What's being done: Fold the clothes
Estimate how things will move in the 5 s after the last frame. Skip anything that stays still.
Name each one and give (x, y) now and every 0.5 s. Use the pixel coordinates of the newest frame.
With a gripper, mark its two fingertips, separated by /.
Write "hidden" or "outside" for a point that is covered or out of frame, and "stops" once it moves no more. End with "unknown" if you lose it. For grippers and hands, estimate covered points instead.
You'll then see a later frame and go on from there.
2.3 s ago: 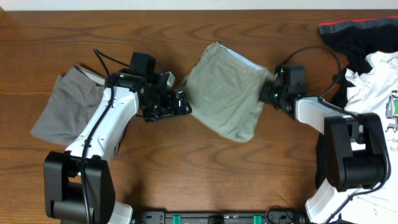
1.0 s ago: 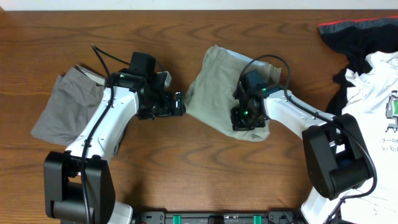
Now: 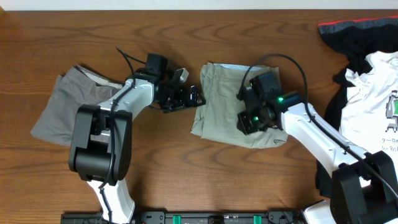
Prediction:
folded khaki shorts: (240, 105) (240, 105) (241, 105) (242, 106) (243, 108) (209, 104) (152, 98) (105, 96) (88, 101) (88, 106) (88, 106)
robot's left gripper: (186, 105)/(206, 102) (197, 107)/(216, 104) (209, 104)/(225, 103) (214, 101)/(225, 99) (226, 105)/(227, 105) (207, 110)/(207, 110) (139, 89)/(140, 89) (83, 88)/(84, 88) (44, 117)/(65, 99) (43, 140)/(63, 112) (72, 127)/(80, 117)
robot's right gripper: (236, 124)/(243, 122) (233, 118)/(236, 118) (233, 118)/(235, 118) (233, 118)/(235, 118) (233, 118)/(235, 118) (245, 122)/(247, 122) (252, 102)/(255, 102) (252, 103)/(255, 102) (252, 103)/(255, 102) (253, 102)/(256, 101) (252, 94)/(258, 93)

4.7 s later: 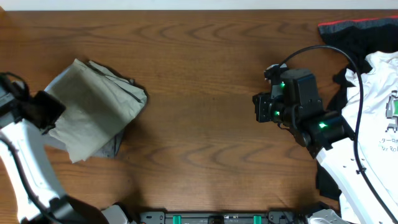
robot's left gripper: (48, 115)/(57, 105) (75, 124)/(87, 110) (55, 129)/(96, 115) (51, 149)/(97, 136) (54, 148)/(100, 136) (80, 113)/(128, 122) (106, 121)/(144, 127) (113, 130)/(147, 135) stops
robot's right gripper: (253, 98)/(256, 98) (249, 78)/(256, 77) (244, 65)/(277, 55) (245, 77)/(277, 69) (245, 83)/(277, 75) (247, 96)/(278, 89) (247, 98)/(278, 90) (247, 98)/(278, 90) (247, 98)/(278, 90) (247, 98)/(278, 90) (257, 87)/(289, 82)

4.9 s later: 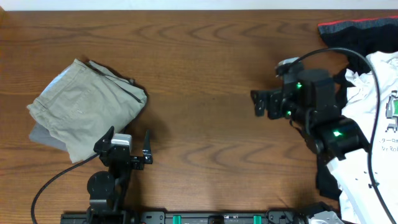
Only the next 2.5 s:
robot's right gripper: (253, 91)/(285, 85) (311, 99)/(354, 100) (295, 131)/(331, 131) (282, 134)/(314, 132) stops

